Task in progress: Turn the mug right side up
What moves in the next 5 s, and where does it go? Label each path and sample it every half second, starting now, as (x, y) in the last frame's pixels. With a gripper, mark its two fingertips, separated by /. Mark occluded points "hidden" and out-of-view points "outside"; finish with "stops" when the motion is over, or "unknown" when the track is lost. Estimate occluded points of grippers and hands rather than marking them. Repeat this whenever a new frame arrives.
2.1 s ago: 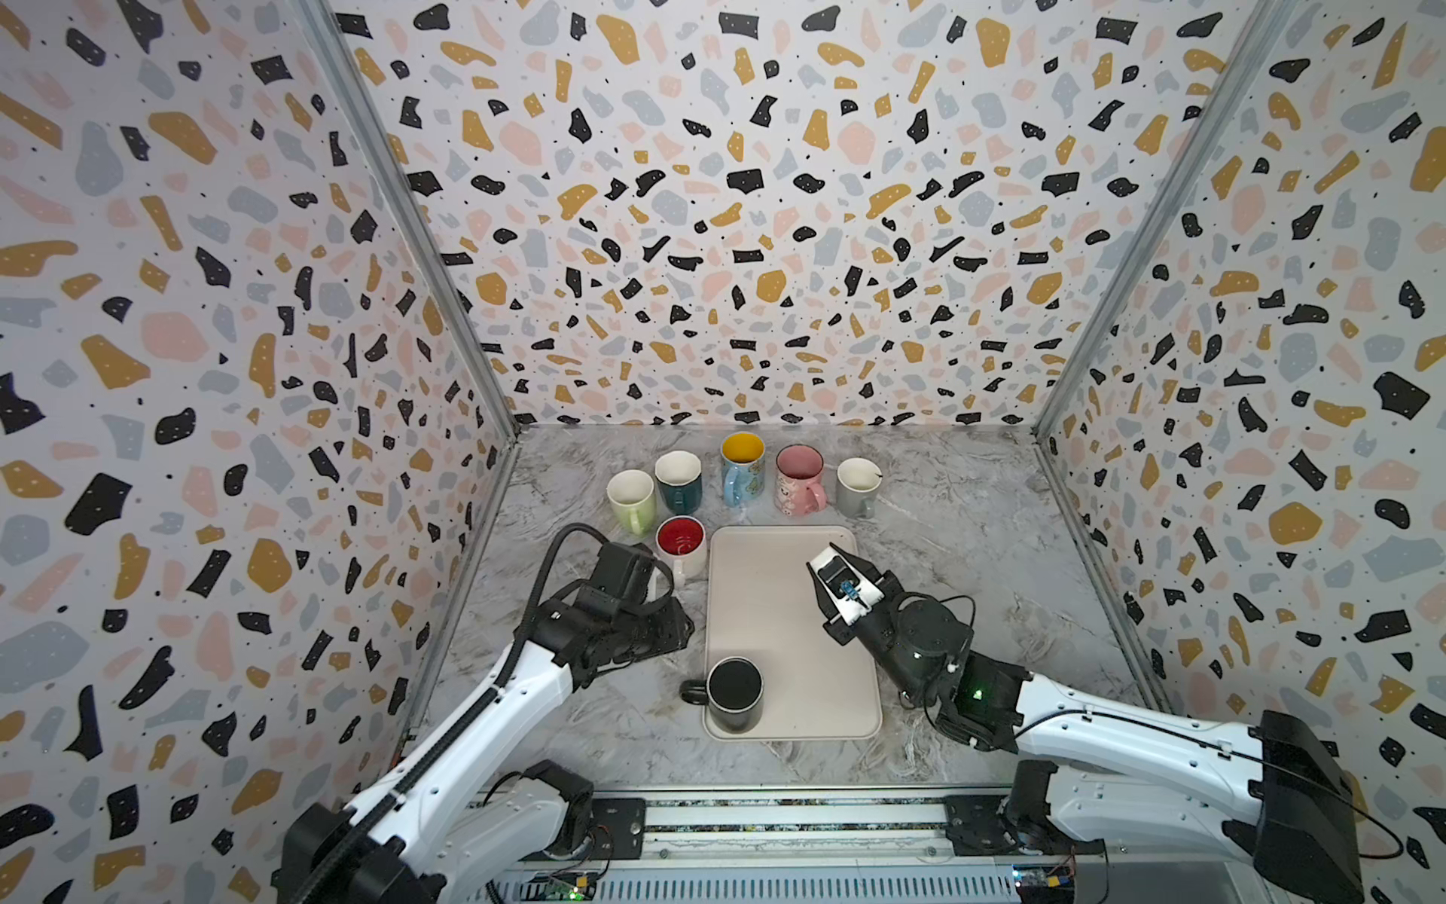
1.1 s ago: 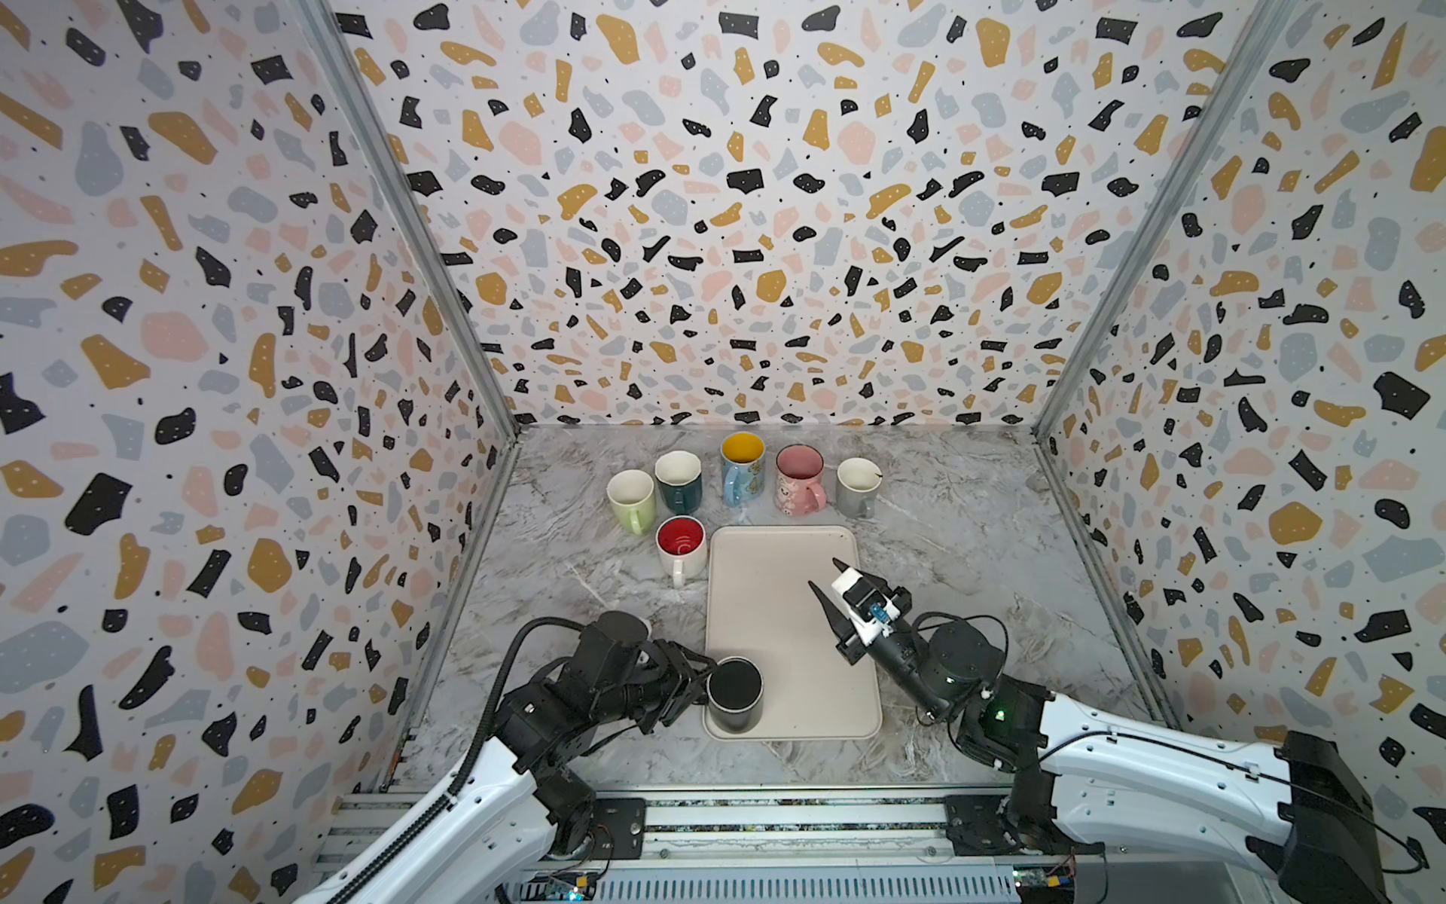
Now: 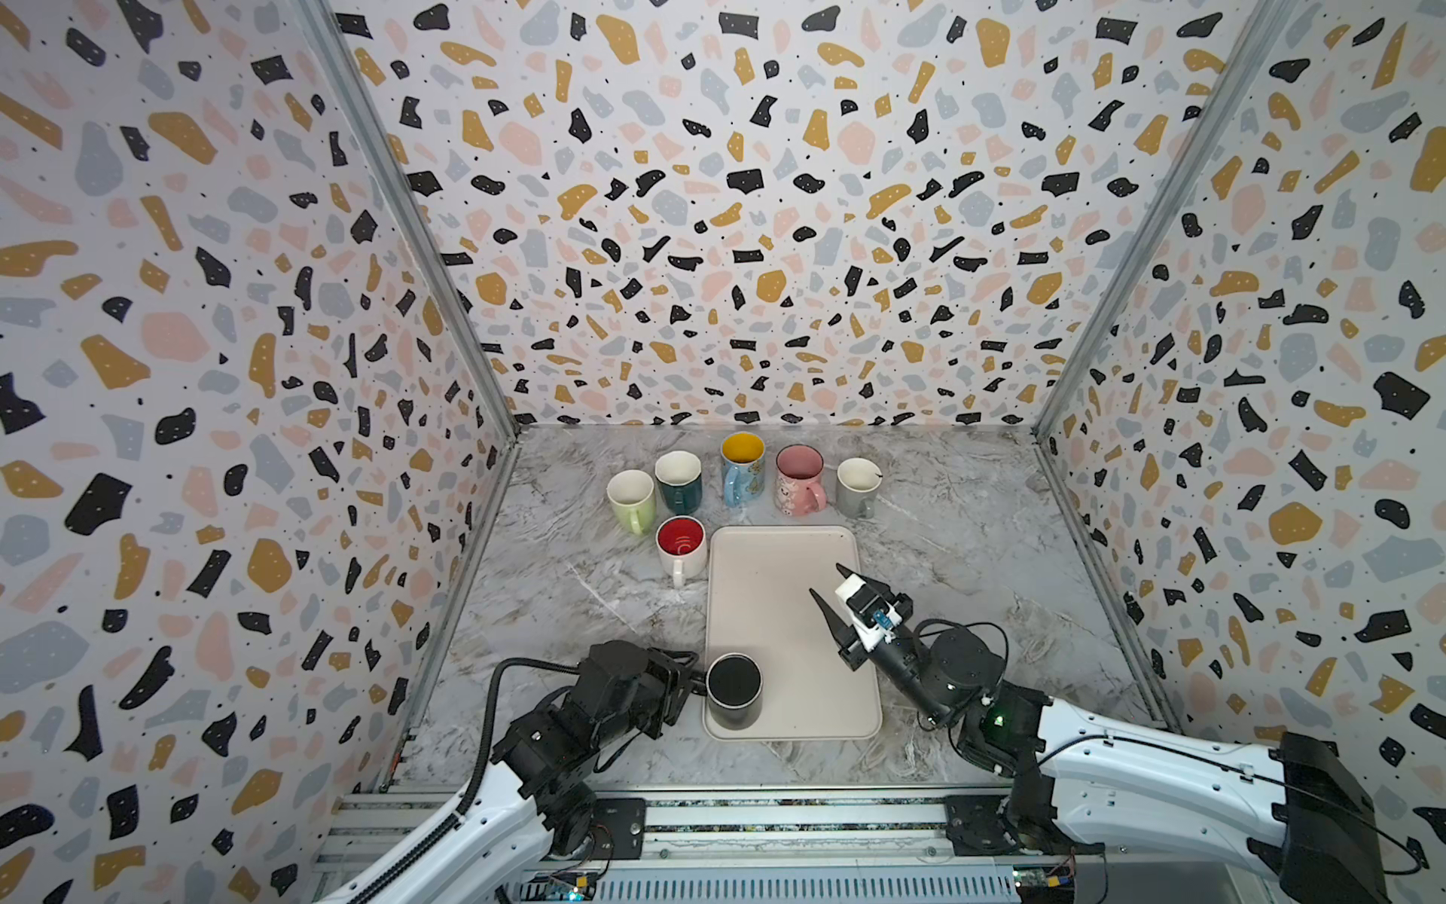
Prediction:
black mug: (732, 692) (732, 689) (732, 689) (732, 689) (730, 691) (724, 660) (726, 616) (749, 563) (741, 535) (748, 543) (748, 546)
robot's left gripper: (696, 681)/(700, 656) (701, 676)/(703, 651) (706, 669)/(708, 647) (706, 668)/(707, 654) (709, 657)/(709, 652) (719, 593)/(721, 590) (747, 567)/(750, 566) (775, 552)/(778, 554) (793, 556)/(796, 558) (802, 570)/(804, 572) (799, 568)/(800, 571)
robot's right gripper: (812, 590)/(836, 567) (810, 591)/(835, 568) (810, 588)/(835, 565) (809, 589)/(834, 566) (809, 589)/(834, 566) (810, 589)/(836, 566) (813, 579)/(840, 557) (794, 532)/(822, 505) (794, 537)/(823, 507) (780, 553)/(807, 520) (777, 571)/(801, 539)

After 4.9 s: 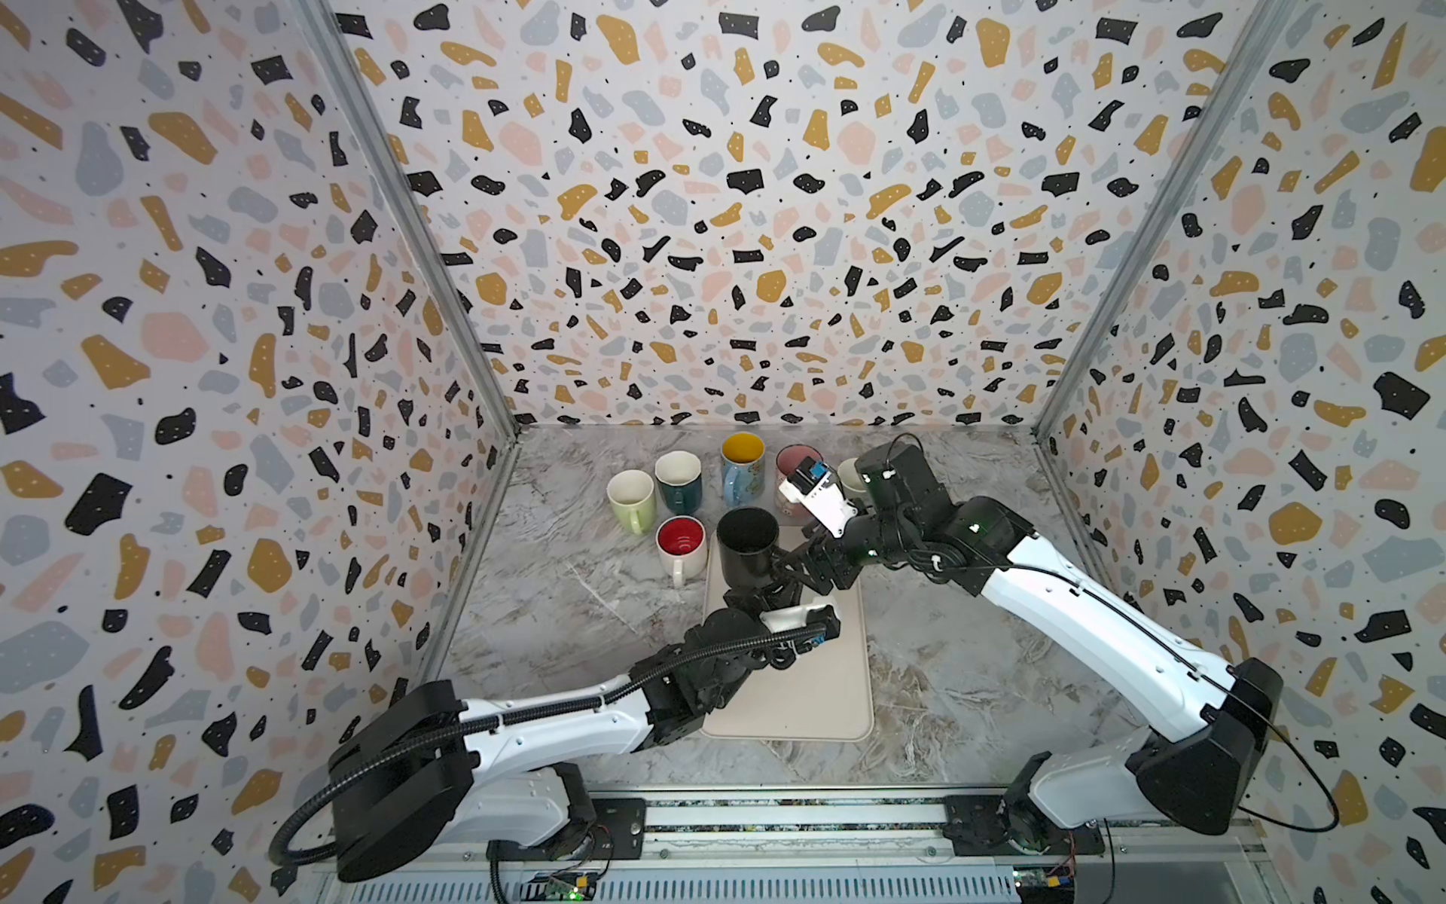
black mug: (748, 547) (750, 545) (753, 545) (757, 542) (757, 542) (803, 525) (868, 511) (902, 525) (915, 513) (905, 519) (898, 523)
robot's left gripper: (800, 572)/(802, 574) (801, 568)/(803, 571) (802, 570)/(803, 572) (802, 573)/(803, 575) (796, 567)/(801, 578) (788, 546)/(803, 566) (758, 504)/(786, 525) (702, 473)/(735, 484) (675, 475)/(708, 478) (663, 472)/(693, 471) (663, 473)/(694, 471)
robot's right gripper: (778, 568)/(802, 536) (777, 574)/(796, 548) (777, 573)/(792, 553) (783, 565)/(787, 559) (780, 565)/(785, 559) (810, 551)/(817, 546) (877, 536)/(885, 534) (915, 551)/(923, 550) (920, 539)/(928, 538) (906, 544)/(914, 544) (902, 547)/(910, 546)

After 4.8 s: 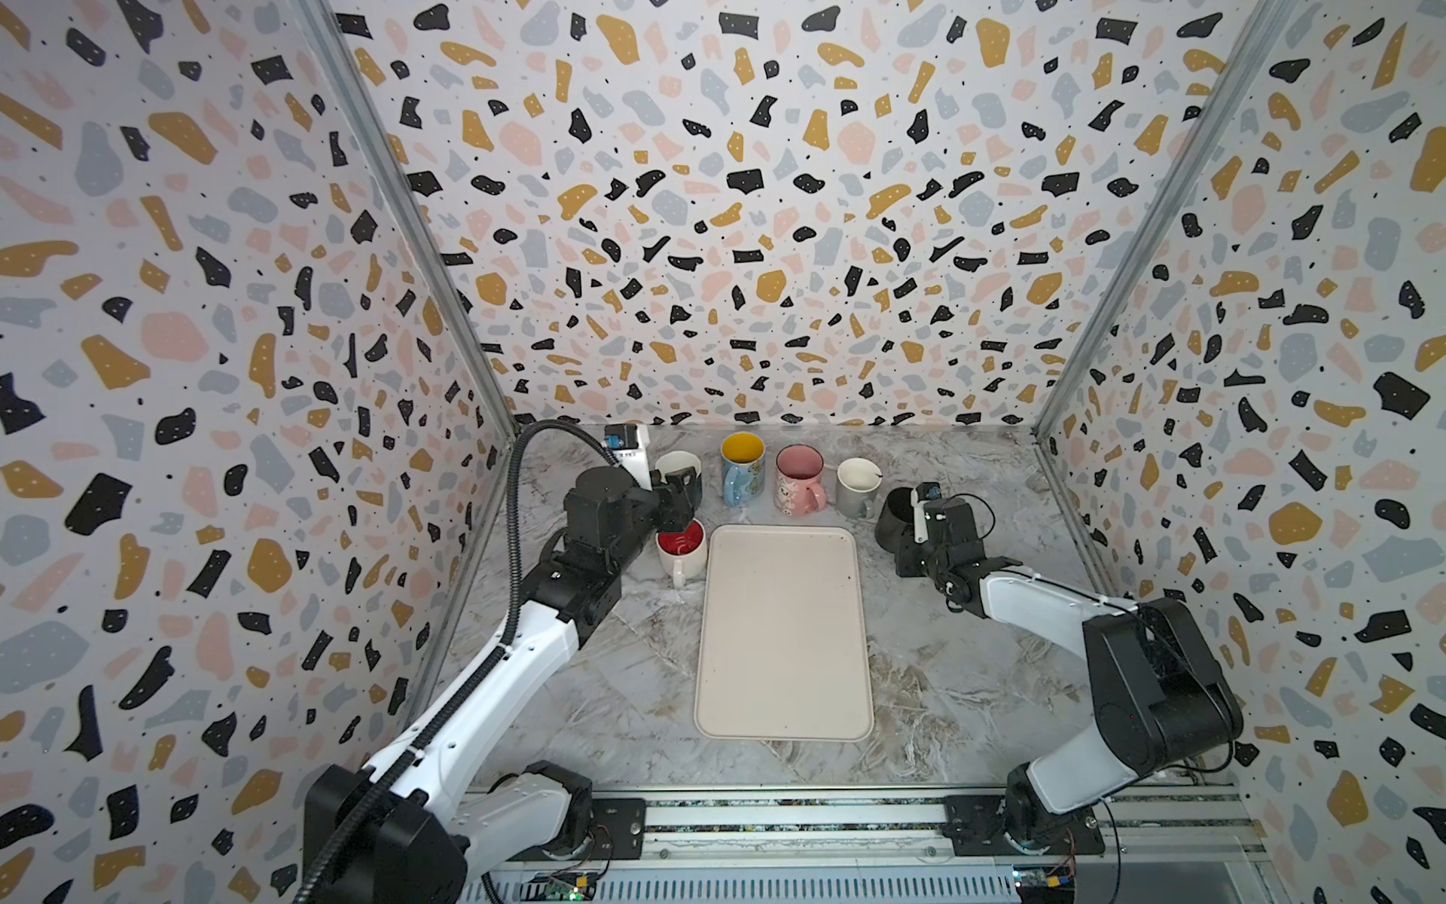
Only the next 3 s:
robot's left gripper: (663, 472)/(694, 471) (664, 472)/(694, 471) (664, 473)/(695, 471) (660, 471)/(693, 470) (571, 503)/(621, 489) (500, 585)/(559, 553) (527, 574)/(587, 555)
robot's right gripper: (903, 544)/(911, 543) (902, 546)/(910, 545) (900, 546)/(908, 546) (893, 537)/(918, 537) (910, 521)/(966, 523) (950, 563)/(1008, 567) (947, 556)/(1004, 556)

